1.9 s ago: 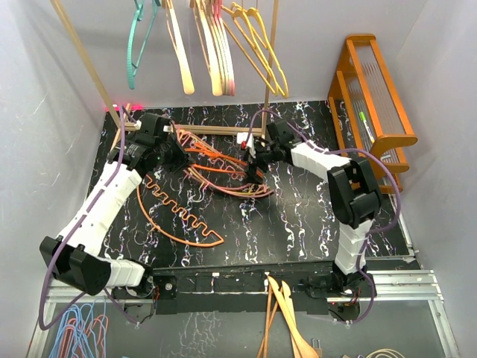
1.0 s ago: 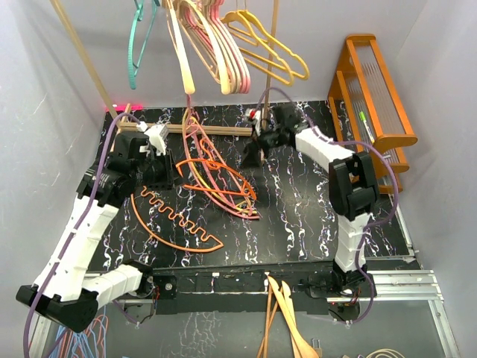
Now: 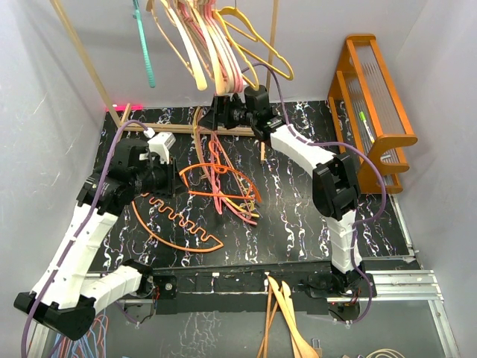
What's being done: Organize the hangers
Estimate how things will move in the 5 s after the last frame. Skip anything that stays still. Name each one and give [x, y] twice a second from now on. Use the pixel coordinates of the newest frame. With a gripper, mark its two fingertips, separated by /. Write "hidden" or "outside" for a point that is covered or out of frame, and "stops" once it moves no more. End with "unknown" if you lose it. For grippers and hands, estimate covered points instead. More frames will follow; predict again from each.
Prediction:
orange plastic hanger: [220, 181] [222, 183] [221, 183] [213, 180] [207, 180] [205, 182] [221, 209] [221, 216] [227, 225] [232, 230] [234, 232]
plain pink hanger: [216, 169] [222, 174] [224, 175] [223, 175] [225, 180] [231, 188] [240, 198] [241, 198] [246, 202] [250, 204] [250, 204]
pink wavy hanger: [224, 173] [224, 172] [224, 172] [223, 172] [225, 177] [231, 187] [239, 195] [241, 196] [246, 199] [250, 201] [250, 201]
yellow curved hanger: [221, 169] [222, 169] [223, 169] [223, 169] [225, 176] [231, 190] [237, 195] [239, 196] [244, 201] [248, 204] [249, 204]
left gripper: [186, 186]/[186, 190] [189, 187]/[188, 192] [187, 184]/[186, 189] [177, 169]/[175, 174] [173, 146]/[171, 151] [173, 126]/[172, 131] [160, 123]/[157, 129] [192, 166]/[185, 169] [209, 173]/[200, 177] [208, 193]/[200, 196] [216, 201]/[207, 204]
right gripper: [200, 122]/[206, 128] [208, 127]/[213, 132] [211, 128]/[215, 132] [209, 128]/[214, 132] [213, 134]/[218, 139] [220, 146]/[226, 150] [228, 154]/[234, 158] [229, 156]/[235, 160] [231, 163]/[238, 166] [234, 169]/[241, 172] [235, 169]/[242, 172]

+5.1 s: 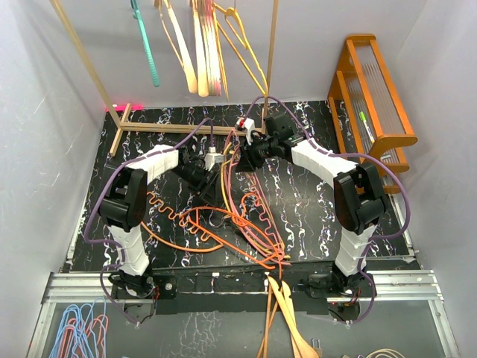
orange plastic hanger: [234, 232] [234, 232] [238, 238] [243, 243] [247, 252] [249, 256] [255, 242] [258, 235] [259, 227] [257, 228] [245, 220]
plain pink hanger: [250, 204] [250, 204] [255, 210] [257, 211] [259, 211] [260, 204] [261, 195] stops
pink wavy hanger: [250, 201] [250, 201] [256, 206] [258, 206] [261, 205] [262, 197] [263, 185] [263, 182] stops
yellow curved hanger: [250, 204] [250, 204] [254, 208] [257, 208] [259, 208] [259, 201] [260, 192] stops
left gripper: [218, 203]/[209, 206] [221, 205]/[212, 208] [224, 210]/[218, 213] [227, 218]/[220, 221] [225, 222]/[217, 226] [224, 224]/[215, 228] [226, 235]/[218, 238] [227, 236]/[221, 238] [227, 232]/[221, 234] [224, 232]/[220, 234] [215, 224]/[211, 227]
right gripper: [236, 169]/[242, 172] [236, 169]/[242, 172] [239, 174]/[246, 177] [240, 178]/[247, 179] [241, 179]/[247, 181] [239, 172]/[247, 174] [244, 154]/[254, 159] [247, 148]/[258, 155] [249, 146]/[263, 153] [253, 146]/[266, 156] [266, 139]/[274, 157]

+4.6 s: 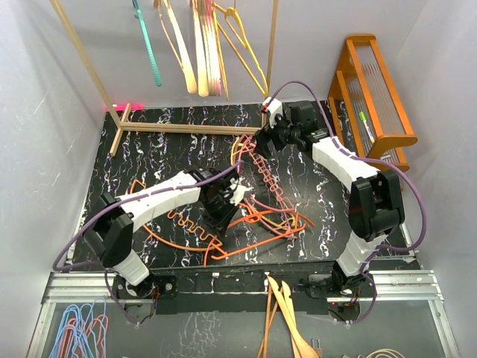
orange plastic hanger: [256, 229] [242, 217] [231, 206] [233, 201] [235, 194] [239, 186] [227, 180] [205, 174] [210, 171] [181, 156] [155, 129]
plain pink hanger: [262, 193] [262, 193] [262, 193] [262, 193] [262, 193] [262, 193] [248, 192] [223, 190] stops
pink wavy hanger: [263, 181] [263, 181] [263, 181] [263, 181] [263, 181] [263, 181] [251, 179] [228, 175] stops
yellow curved hanger: [261, 190] [261, 190] [261, 190] [261, 190] [261, 190] [261, 190] [248, 189] [225, 187] stops
left gripper: [224, 232]/[219, 234] [213, 222]/[208, 224] [204, 211]/[199, 214] [209, 198]/[203, 201] [208, 196]/[204, 201] [211, 195]/[209, 202] [203, 191]/[201, 197] [184, 184]/[183, 189] [189, 187]/[187, 192] [168, 181]/[166, 186] [149, 162]/[146, 168]
right gripper: [253, 146]/[267, 157] [270, 137]/[276, 157] [277, 137]/[277, 163] [243, 172]/[247, 185] [243, 170]/[246, 177] [249, 166]/[250, 171] [251, 158]/[258, 164] [250, 148]/[266, 157] [252, 152]/[272, 163] [255, 156]/[274, 166] [257, 162]/[276, 170]

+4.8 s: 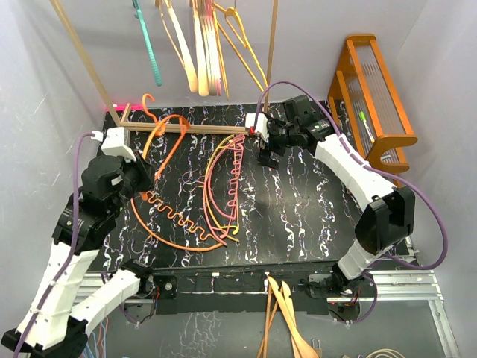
orange plastic hanger: [162, 146] [141, 95] [121, 43] [117, 27] [116, 22] [135, 26] [157, 33] [170, 38] [165, 39] [165, 39] [172, 41]
teal hanger: [147, 39] [146, 39] [146, 39] [147, 39] [145, 39] [145, 39] [172, 40] [186, 42] [172, 41] [172, 41] [181, 42]
left gripper: [154, 177]/[152, 183] [137, 132]/[135, 138] [120, 87]/[117, 92] [117, 72]/[114, 77] [116, 67]/[113, 72] [128, 66]/[125, 72] [149, 66]/[149, 88] [158, 93]/[165, 126] [147, 151]/[164, 177] [141, 167]/[167, 187] [140, 163]/[166, 183]
right gripper: [257, 159]/[276, 168] [258, 167]/[277, 174] [259, 175]/[278, 180] [258, 177]/[278, 181] [258, 177]/[277, 181] [257, 177]/[276, 180] [256, 173]/[275, 176] [250, 172]/[270, 175] [235, 175]/[254, 177] [221, 169]/[236, 173] [216, 162]/[228, 165]

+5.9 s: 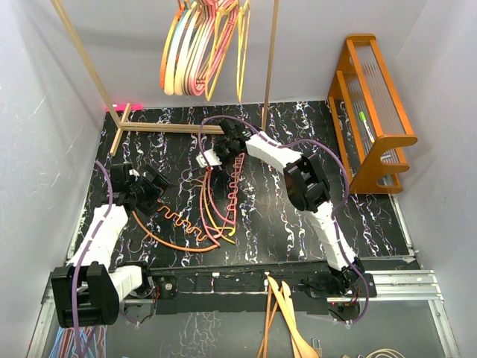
plain pink hanger: [218, 193] [220, 185] [231, 179] [240, 178] [245, 177] [247, 176] [250, 180] [253, 192] [251, 205] [247, 205] [246, 203]
left gripper: [148, 166]/[171, 186] [170, 161]/[193, 185] [192, 165]/[211, 192] [205, 177]/[216, 204] [203, 186]/[213, 208] [204, 193]/[214, 212] [208, 205]/[218, 219] [215, 222]/[219, 230] [225, 216]/[230, 224] [223, 212]/[227, 220] [216, 213]/[219, 221]
right gripper: [215, 164]/[222, 166] [232, 155]/[236, 157] [245, 149]/[249, 152] [254, 147]/[258, 150] [262, 147]/[266, 150] [264, 146]/[267, 149] [265, 149]/[269, 152] [271, 161]/[275, 164] [266, 172]/[269, 175] stops

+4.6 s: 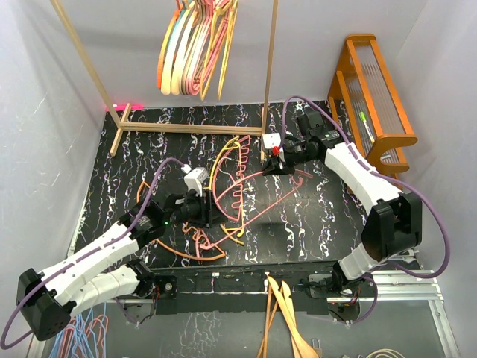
orange plastic hanger: [172, 43] [172, 43] [172, 43] [172, 43] [165, 33] [161, 39] [164, 40] [167, 42] [168, 43] [172, 43] [165, 42]
plain pink hanger: [247, 204] [246, 203] [237, 193] [179, 157] [166, 86] [160, 136] [145, 117] [131, 72] [129, 42] [128, 28] [132, 28]
teal hanger: [180, 42] [180, 42] [180, 42] [180, 42] [170, 35] [170, 40] [174, 41] [175, 42] [177, 42] [180, 42] [174, 42]
left gripper: [221, 211]/[225, 220] [215, 213]/[218, 221] [206, 207]/[206, 214] [156, 198]/[154, 205] [148, 129]/[146, 135] [146, 152]/[144, 158] [130, 137]/[127, 143] [113, 101]/[110, 107] [110, 80]/[106, 86] [112, 70]/[108, 75] [114, 69]/[110, 74]
right gripper: [263, 172]/[266, 175] [264, 170]/[267, 173] [262, 160]/[264, 168] [257, 115]/[253, 143] [256, 121]/[255, 150] [262, 129]/[261, 156] [263, 133]/[263, 160] [264, 143]/[264, 169] [267, 160]/[267, 183] [268, 168]/[269, 190] [265, 175]/[271, 195]

